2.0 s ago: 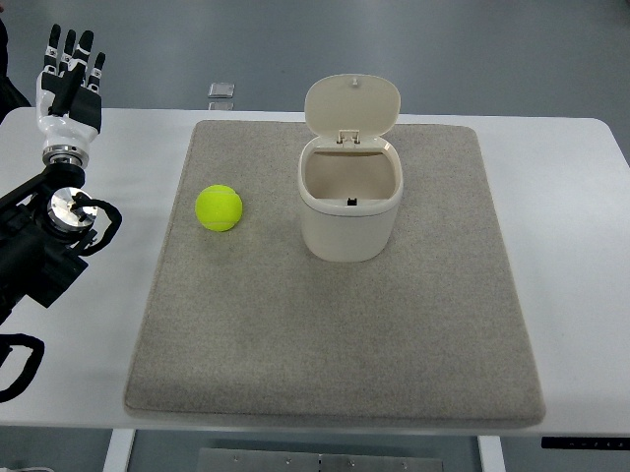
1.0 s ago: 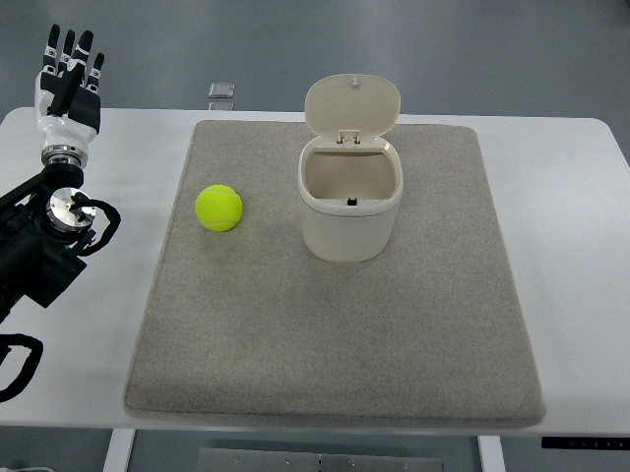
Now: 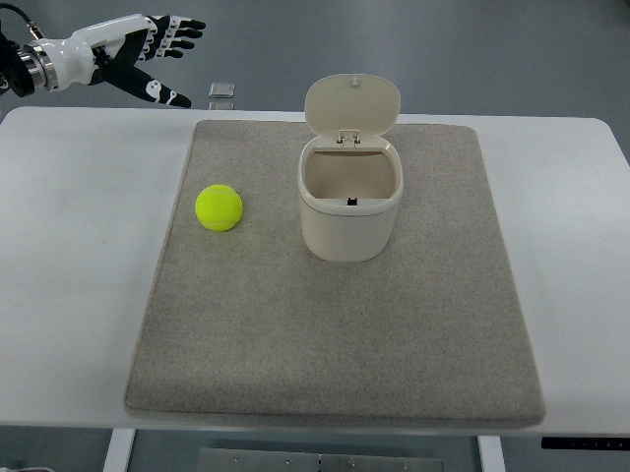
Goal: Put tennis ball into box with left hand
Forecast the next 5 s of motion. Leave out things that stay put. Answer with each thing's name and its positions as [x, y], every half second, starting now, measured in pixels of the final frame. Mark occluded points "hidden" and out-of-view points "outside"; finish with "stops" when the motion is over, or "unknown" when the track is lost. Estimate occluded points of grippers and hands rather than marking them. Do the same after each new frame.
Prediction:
yellow-green tennis ball: [219, 207] [219, 207] [219, 207] [219, 207] [219, 207] [219, 207] [219, 208] [216, 214] [219, 214] [227, 135] [236, 55]
robot's left hand: [196, 61] [203, 160] [195, 181] [207, 186] [216, 199] [213, 209] [218, 207] [225, 221] [221, 230] [230, 191] [248, 85]

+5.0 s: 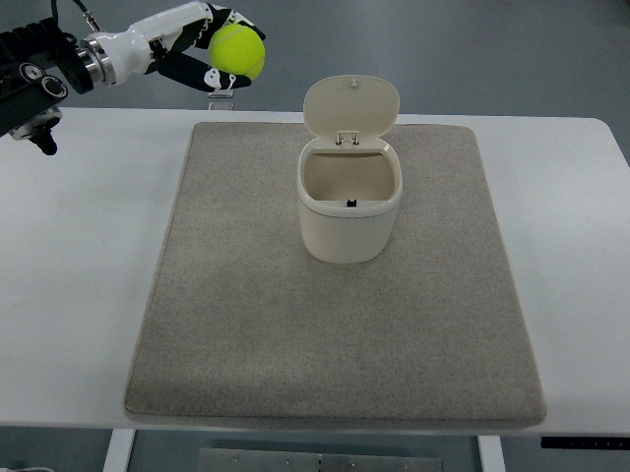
yellow-green tennis ball: [236, 53] [300, 54] [364, 55] [407, 76] [377, 153] [358, 164] [346, 156] [342, 150] [348, 159] [352, 189] [357, 209]
robot's left hand: [248, 81] outside outside [422, 99] [383, 172] [359, 182] [350, 174] [346, 166] [364, 149] [369, 148] [402, 128]

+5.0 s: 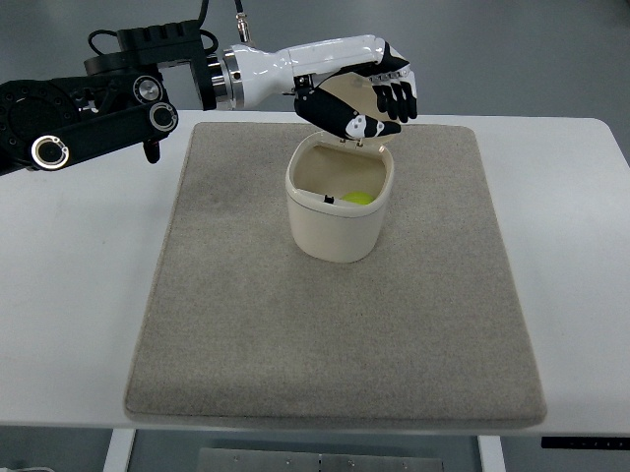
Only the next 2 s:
robot's left hand: [401, 131] outside outside outside [161, 37]

